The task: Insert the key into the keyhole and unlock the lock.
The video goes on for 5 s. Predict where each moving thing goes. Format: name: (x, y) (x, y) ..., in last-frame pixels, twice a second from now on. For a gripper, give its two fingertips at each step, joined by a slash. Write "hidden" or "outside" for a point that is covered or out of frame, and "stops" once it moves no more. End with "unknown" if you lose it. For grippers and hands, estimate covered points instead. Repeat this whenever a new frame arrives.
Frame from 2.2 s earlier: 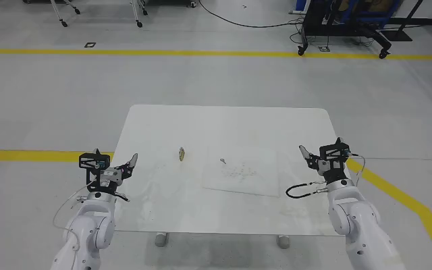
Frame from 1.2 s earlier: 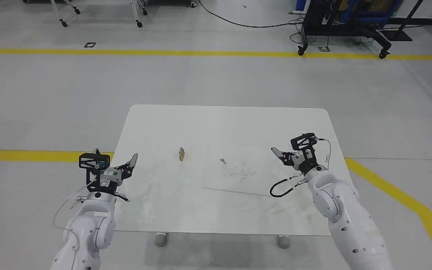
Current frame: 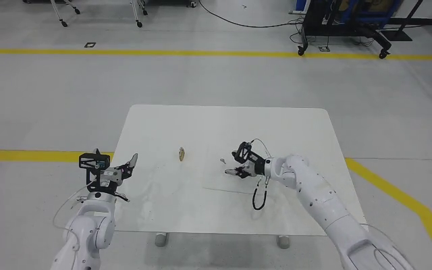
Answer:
small silver key: (223, 161) (223, 161) (223, 159) (223, 155) (222, 156) (223, 155) (227, 154) (231, 152) (236, 149) (234, 140) (233, 135)
clear plastic sheet: (242, 169) (242, 169) (242, 169) (243, 168) (242, 168) (243, 168) (244, 168) (246, 172) (248, 176) stops
robot's left gripper: (96, 151)/(140, 155) (96, 151)/(140, 155) (96, 151)/(140, 155) (96, 151)/(140, 155) (96, 150)/(140, 155) (168, 124)/(202, 152) (197, 128)/(220, 158) (203, 132)/(222, 161) (180, 114)/(208, 136) (168, 113)/(201, 132) (169, 113)/(202, 129)
robot's right gripper: (225, 174)/(234, 154) (221, 168)/(226, 154) (220, 163)/(220, 162) (222, 153)/(223, 153) (222, 153)/(223, 153) (219, 154)/(219, 153) (225, 153)/(225, 152) (231, 150)/(231, 150) (233, 146)/(233, 146) (233, 137)/(233, 137) (243, 124)/(243, 124)

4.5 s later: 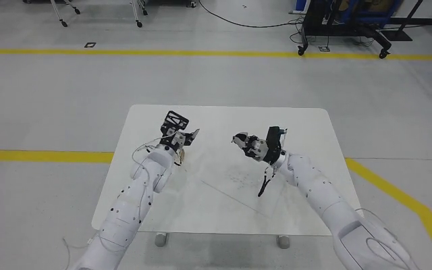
small silver key: (234, 140) (233, 135) (232, 129) (231, 124) (216, 131) (211, 135) stops
robot's left gripper: (168, 113)/(201, 132) (169, 113)/(202, 129) (183, 120)/(188, 124) (196, 126)/(183, 122) (209, 134)/(208, 137) (208, 134)/(208, 137) (208, 133)/(208, 134) (207, 131)/(207, 131) (206, 130)/(206, 130) (210, 133)/(209, 134) (211, 135)/(211, 135)
robot's right gripper: (233, 137)/(233, 137) (243, 124)/(243, 124) (234, 119)/(234, 119) (235, 118)/(235, 118) (219, 125)/(219, 125) (213, 129)/(213, 129) (210, 131)/(210, 131) (211, 131)/(211, 131) stops

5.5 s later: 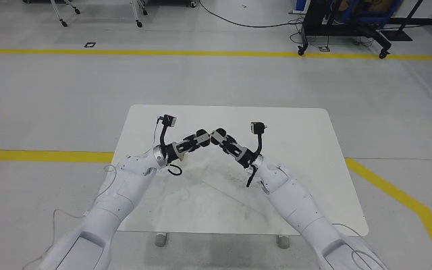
small silver key: (210, 136) (205, 127) (209, 135) (217, 153) (220, 162) (221, 161) (222, 161) (224, 160) (226, 158) stops
robot's left gripper: (209, 134)/(209, 135) (202, 128)/(202, 128) (205, 132)/(205, 132) (215, 153)/(215, 153) (218, 161)/(218, 161) (219, 164)/(219, 164) (215, 158)/(216, 159) (205, 145)/(212, 157) (179, 139)/(200, 155) (179, 144)/(195, 154) (180, 149)/(189, 154)
robot's right gripper: (212, 132)/(212, 132) (215, 137)/(216, 133) (208, 155)/(216, 147) (221, 169)/(223, 160) (218, 166)/(219, 162) (219, 165)/(219, 165) (221, 164)/(221, 164) (227, 158)/(227, 158) stops

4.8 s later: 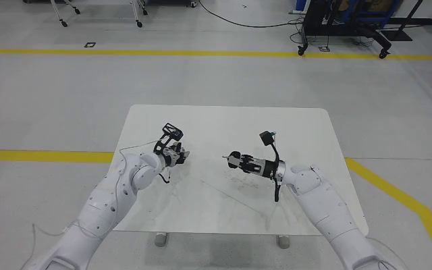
small silver key: (227, 157) (227, 157) (227, 157) (227, 157) (227, 157) (227, 157) (227, 157) (217, 149) (218, 145) (214, 142) (204, 149)
brass padlock: (182, 154) (184, 153) (185, 153) (185, 153) (186, 153) (185, 149) (185, 141) (199, 151) (203, 155) (197, 148) (195, 143)
robot's left gripper: (180, 147)/(191, 154) (184, 152)/(186, 153) (184, 151)/(185, 152) (181, 148)/(191, 155) (186, 149)/(187, 150) (185, 144)/(186, 145) (186, 134)/(186, 134) (204, 146)/(204, 146) (208, 150)/(208, 150) (201, 143)/(201, 142) (200, 138)/(200, 138)
robot's right gripper: (227, 158)/(227, 158) (227, 158)/(227, 158) (227, 158)/(227, 158) (227, 158)/(227, 158) (227, 158)/(227, 158) (227, 158)/(227, 158) (227, 158)/(227, 158) (218, 150)/(218, 150) (219, 146)/(219, 146) (213, 143)/(213, 143) (204, 150)/(204, 150)

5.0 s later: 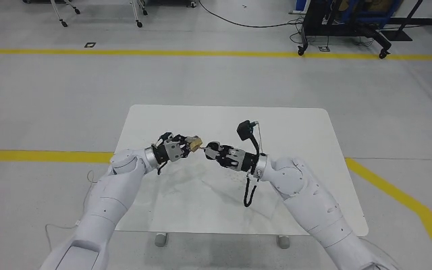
small silver key: (204, 149) (203, 141) (205, 140) (194, 140) (196, 135) stops
brass padlock: (195, 143) (188, 134) (189, 132) (188, 132) stops
robot's left gripper: (200, 138)/(200, 138) (193, 127)/(192, 127) (192, 126)/(192, 125) (190, 125)/(190, 125) stops
robot's right gripper: (204, 150)/(204, 150) (203, 142)/(203, 142) (205, 142)/(205, 142) (194, 140)/(194, 140) (198, 133)/(198, 133) (196, 134)/(196, 134) (196, 133)/(197, 133) (196, 132)/(196, 133) (196, 133)/(196, 133) (197, 132)/(197, 132) (193, 135)/(193, 135)

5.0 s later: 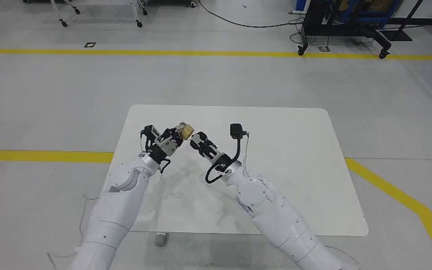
small silver key: (193, 136) (196, 135) (199, 135) (199, 134) (200, 134) (202, 136) (199, 137) (198, 139) (198, 150) stops
brass padlock: (186, 130) (188, 133) (191, 136) (191, 137) (190, 135) (193, 137) (189, 135) (187, 133) (191, 138) stops
robot's left gripper: (187, 123)/(187, 123) (189, 127)/(189, 127) (194, 131)/(194, 131) (194, 130)/(194, 130) (192, 129)/(192, 128) (197, 132)/(197, 131) (194, 130)/(194, 129) (188, 126)/(188, 126) (193, 131)/(193, 131) (196, 134)/(196, 134) (196, 134)/(196, 133)
robot's right gripper: (193, 135)/(193, 135) (201, 128)/(201, 128) (198, 133)/(198, 133) (199, 134)/(199, 134) (200, 134)/(200, 134) (202, 134)/(202, 134) (197, 141)/(197, 141) (194, 146)/(194, 146) (198, 153)/(198, 153) stops

